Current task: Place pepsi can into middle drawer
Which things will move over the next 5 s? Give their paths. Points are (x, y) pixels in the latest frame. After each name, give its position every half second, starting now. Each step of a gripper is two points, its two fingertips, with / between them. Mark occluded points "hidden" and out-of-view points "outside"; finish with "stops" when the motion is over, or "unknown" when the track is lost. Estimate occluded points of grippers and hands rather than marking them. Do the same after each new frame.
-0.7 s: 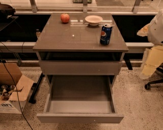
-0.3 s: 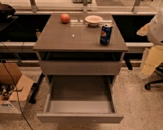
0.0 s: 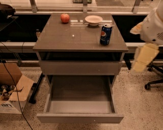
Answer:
blue Pepsi can: (106, 35) (106, 35) (106, 35) (106, 35) (106, 35) (106, 35) (106, 35) (105, 34) (102, 34) (101, 35) (96, 46)
robot gripper with yellow fingers: (135, 73)/(131, 31) (122, 67)/(122, 30) (118, 59)/(121, 30) (115, 57)/(121, 29) (107, 49)/(119, 26) (103, 44)/(116, 26) (100, 39)/(111, 25) (98, 36)/(106, 26) (97, 33)/(101, 27) (96, 34)/(100, 27) (90, 46)/(94, 38)

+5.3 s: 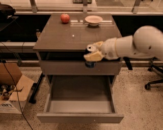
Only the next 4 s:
blue Pepsi can: (91, 56) (88, 66) (88, 72) (90, 80) (92, 87) (91, 90) (90, 92) (89, 94) (89, 95)
robot gripper with yellow fingers: (85, 57)/(89, 48) (82, 67)/(86, 58) (83, 72)/(87, 64) (84, 80)/(88, 73) (88, 88)/(91, 81) (87, 90)/(90, 83) (86, 92)/(89, 86) (85, 94)/(88, 88) (85, 95)/(88, 90)

